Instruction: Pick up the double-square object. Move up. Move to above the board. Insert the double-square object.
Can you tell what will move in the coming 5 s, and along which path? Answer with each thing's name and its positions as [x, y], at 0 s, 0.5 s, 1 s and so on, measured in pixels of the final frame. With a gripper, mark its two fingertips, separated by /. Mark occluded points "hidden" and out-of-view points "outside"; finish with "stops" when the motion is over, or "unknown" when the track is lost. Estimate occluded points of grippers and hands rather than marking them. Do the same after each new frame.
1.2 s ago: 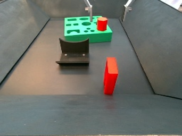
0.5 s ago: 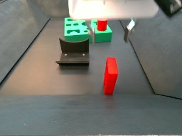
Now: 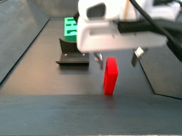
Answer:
red double-square block: [111, 76] [113, 75] [116, 75] [117, 68] [114, 51] [112, 34] [110, 20] [108, 9] [107, 2] hidden hidden
gripper: [103, 66]/[130, 64] [111, 73]/[124, 72] [111, 71]/[123, 70] [110, 70]/[122, 69] [113, 58]/[127, 57] [104, 32]/[119, 33] [101, 3]/[117, 5] outside outside outside outside

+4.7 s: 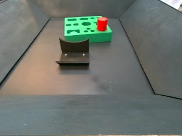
red double-square block: hidden hidden hidden hidden hidden hidden hidden [76, 4] [74, 8] [72, 11] [71, 14]
gripper: outside outside outside outside outside outside outside outside [71, 7]/[74, 9] [72, 9]/[73, 11] [72, 10]/[71, 12]

